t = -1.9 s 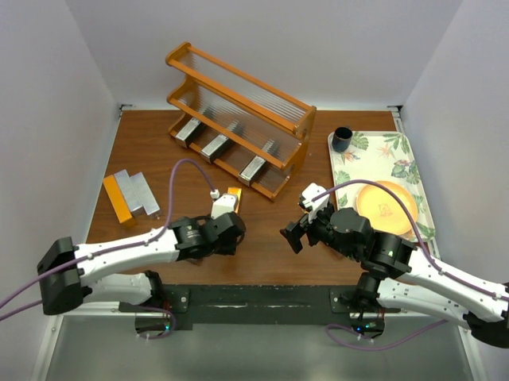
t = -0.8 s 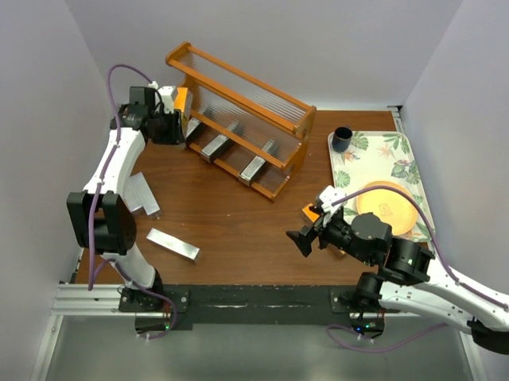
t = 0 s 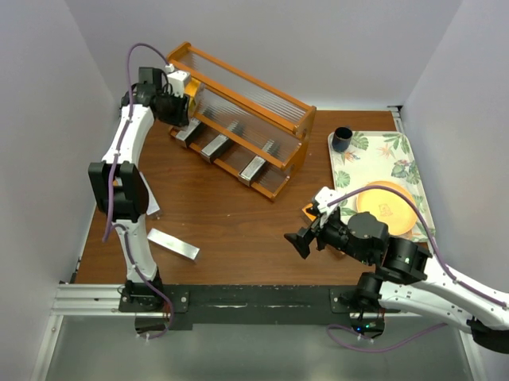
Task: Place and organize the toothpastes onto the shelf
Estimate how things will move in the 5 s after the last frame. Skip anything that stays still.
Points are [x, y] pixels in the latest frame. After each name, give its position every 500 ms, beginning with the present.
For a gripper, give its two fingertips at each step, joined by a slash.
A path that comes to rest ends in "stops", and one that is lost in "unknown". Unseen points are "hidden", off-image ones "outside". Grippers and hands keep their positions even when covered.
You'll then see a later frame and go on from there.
orange toothpaste box: [325, 230] [325, 230] [325, 230] [325, 230] [325, 230] [325, 230] [325, 230] [325, 230] [325, 230] [320, 228] [312, 227]
left gripper: [175, 103]/[189, 110] [178, 97]/[192, 104] [180, 94]/[194, 102] [180, 92]/[194, 101] [176, 86]/[198, 101] [163, 98]/[186, 112] [160, 138]/[181, 151] [170, 168]/[195, 178] [167, 175]/[193, 184] stops
right gripper: [285, 236]/[305, 258] [283, 236]/[303, 258] [282, 237]/[302, 258] [282, 237]/[302, 258] [282, 237]/[302, 258] [286, 232]/[302, 255] [283, 216]/[299, 245] [303, 198]/[310, 228] [314, 200]/[315, 231] [313, 204]/[310, 236] [306, 204]/[305, 237]

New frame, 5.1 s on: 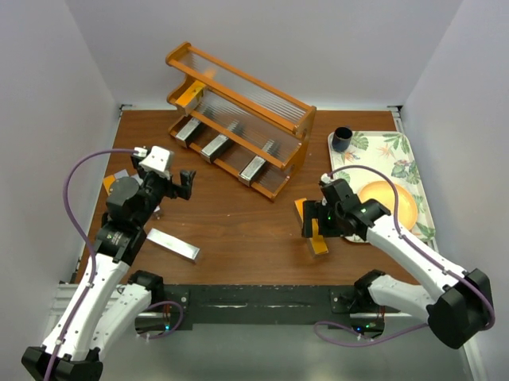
orange toothpaste box: [311, 227] [311, 227] [311, 227] [310, 228] [308, 234] [308, 235] [306, 233] [303, 231] [302, 230] [298, 230] [272, 233]
left gripper: [166, 177]/[192, 186] [167, 177]/[194, 186] [169, 177]/[195, 187] [179, 179]/[203, 192] [205, 190]/[228, 210] [245, 210]/[276, 246] [265, 230]/[298, 256] [278, 250]/[311, 257] [284, 247]/[305, 253] [281, 246]/[299, 254] [257, 241]/[274, 250]
right gripper: [305, 204]/[306, 237] [297, 191]/[300, 223] [290, 189]/[293, 218] [296, 213]/[314, 211] [301, 218]/[318, 220] [305, 215]/[321, 222] [304, 214]/[320, 222] [302, 214]/[318, 222] [301, 213]/[317, 221] [292, 210]/[317, 222] [299, 193]/[322, 207]

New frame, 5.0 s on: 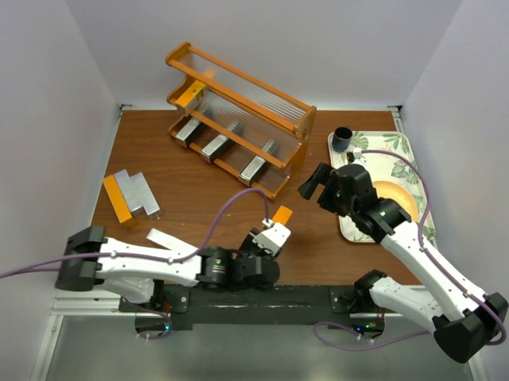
orange toothpaste box: [270, 233] [234, 191] [217, 150] [212, 127] [224, 113] [228, 111] stops
left gripper: [254, 240]/[272, 249] [217, 201]/[233, 209] [202, 158]/[217, 166] [197, 133]/[211, 141] [207, 120]/[221, 128] [211, 117]/[225, 126] [209, 115]/[226, 126] [204, 112]/[226, 127] [182, 115]/[204, 128] [143, 157]/[168, 157] [116, 192]/[141, 184]
right gripper: [300, 191]/[323, 206] [317, 198]/[337, 207] [321, 205]/[341, 212] [322, 212]/[340, 217] [321, 215]/[340, 219] [321, 216]/[339, 220] [320, 217]/[338, 220] [320, 217]/[338, 220] [319, 218]/[337, 221] [317, 219]/[335, 221] [314, 221]/[332, 222]

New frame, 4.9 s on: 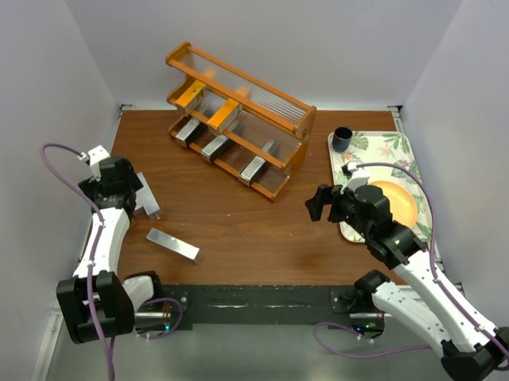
orange toothpaste box: [118, 201] [118, 201] [118, 201] [122, 200] [121, 200] [119, 202] [120, 202] [126, 188] [152, 163] [191, 171] [230, 160]
left gripper: [116, 191]/[142, 183] [111, 201]/[136, 192] [110, 203]/[135, 193] [115, 202]/[139, 192] [113, 202]/[136, 193] [112, 205]/[134, 197] [114, 209]/[131, 201] [123, 199]/[139, 191] [145, 177]/[163, 175] [178, 182]/[196, 186] [216, 167]/[231, 176]

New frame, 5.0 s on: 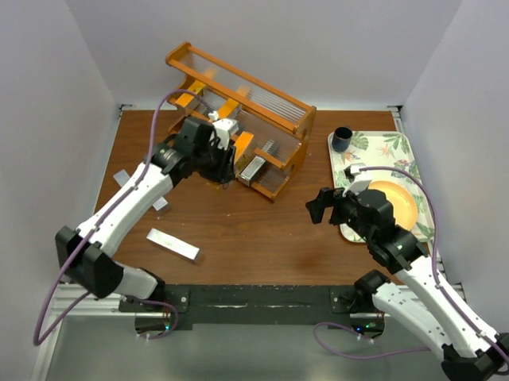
orange toothpaste box: [234, 159] [253, 140] [260, 136] [261, 136] [263, 135] [263, 135] [263, 135] [264, 135] [266, 133] stops
left gripper: [220, 166]/[235, 175] [242, 142]/[257, 150] [249, 137]/[263, 146] [251, 136]/[266, 145] [250, 135]/[269, 146] [246, 132]/[270, 145] [227, 149]/[250, 160] [231, 157]/[241, 162] [239, 149]/[248, 154] [242, 145]/[253, 151] [195, 160]/[217, 162]

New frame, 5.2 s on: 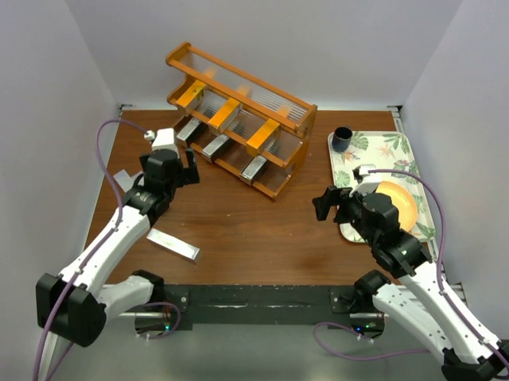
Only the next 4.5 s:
silver toothpaste box: hidden hidden hidden [151, 192] [152, 189] [147, 168] [153, 115] [184, 65] [191, 51] [194, 47]
left gripper: [169, 167]/[196, 167] [158, 212]/[184, 204] [157, 212]/[180, 202] [157, 211]/[177, 201] [157, 207]/[173, 198] [150, 189]/[166, 181] [148, 137]/[165, 135] [168, 81]/[184, 88] [172, 67]/[187, 75] [173, 61]/[187, 71]

